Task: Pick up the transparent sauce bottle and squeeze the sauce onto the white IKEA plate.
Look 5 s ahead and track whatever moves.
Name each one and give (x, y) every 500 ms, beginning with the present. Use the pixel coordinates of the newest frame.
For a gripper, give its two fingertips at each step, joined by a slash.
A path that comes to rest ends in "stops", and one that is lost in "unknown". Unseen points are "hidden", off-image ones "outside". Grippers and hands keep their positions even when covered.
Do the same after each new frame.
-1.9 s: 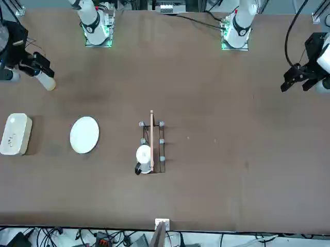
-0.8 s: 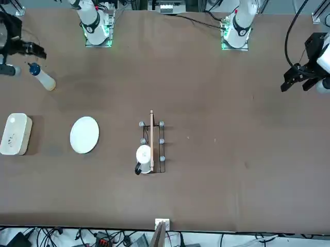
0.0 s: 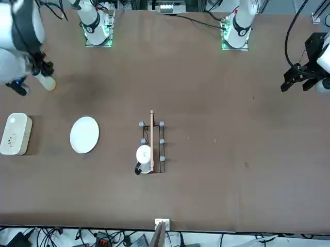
transparent sauce bottle with blue cap: (43, 78) hidden (43, 78) (43, 78) (43, 78) (43, 78) (43, 78) (43, 77) (41, 82) (38, 89) (36, 100)
left gripper: (52, 74)/(51, 65) (41, 78)/(55, 72) (41, 80)/(51, 66) (39, 83)/(47, 68) (38, 82)/(47, 68) (38, 82)/(46, 68) (36, 81)/(44, 67) (36, 78)/(43, 70) (34, 83)/(41, 74) (32, 91)/(38, 82) (30, 103)/(35, 93)

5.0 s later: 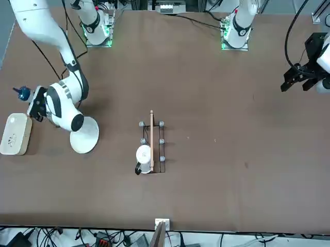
transparent sauce bottle with blue cap: (36, 100) (47, 110) (65, 118) hidden (91, 114) (100, 117) (96, 117) (94, 115) (96, 119) (98, 127) (92, 130)
left gripper: (30, 103)/(35, 93) (41, 113)/(45, 103) (59, 123)/(61, 113) (76, 123)/(78, 113) (93, 121)/(88, 109) (104, 123)/(96, 112) (101, 122)/(93, 111) (99, 120)/(91, 110) (101, 124)/(93, 113) (102, 134)/(95, 123) (96, 137)/(89, 125)

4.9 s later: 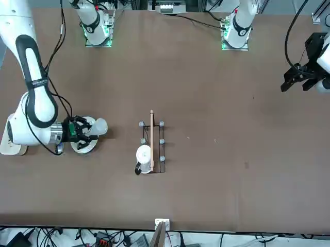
transparent sauce bottle with blue cap: (94, 131) (86, 129) (86, 125) (88, 121) (94, 122) (92, 129) (84, 135) (84, 129) (80, 120) (70, 108) (59, 99)
left gripper: (98, 137)/(91, 126) (90, 136)/(84, 124) (89, 131)/(82, 120) (91, 126)/(84, 115) (97, 127)/(91, 115) (96, 135)/(91, 122) (88, 141)/(83, 128) (87, 135)/(85, 123) (83, 126)/(84, 114) (70, 114)/(72, 102) (54, 103)/(57, 92)

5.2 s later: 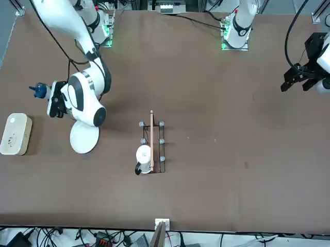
transparent sauce bottle with blue cap: (53, 95) (45, 87) (38, 78) (36, 76) (36, 76) (36, 75) (37, 75) (40, 78) stops
left gripper: (48, 99)/(52, 88) (38, 90)/(46, 79) (28, 79)/(38, 71) (28, 77)/(37, 69) (29, 76)/(36, 68) (30, 76)/(37, 68) (30, 77)/(38, 67) (34, 84)/(42, 69) (47, 92)/(57, 77) (54, 102)/(66, 91) (67, 117)/(72, 104)

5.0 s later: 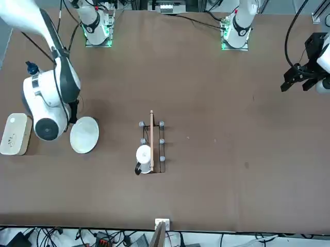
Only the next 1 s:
left gripper: (67, 117)/(72, 104) (74, 123)/(77, 114) (56, 122)/(65, 113)

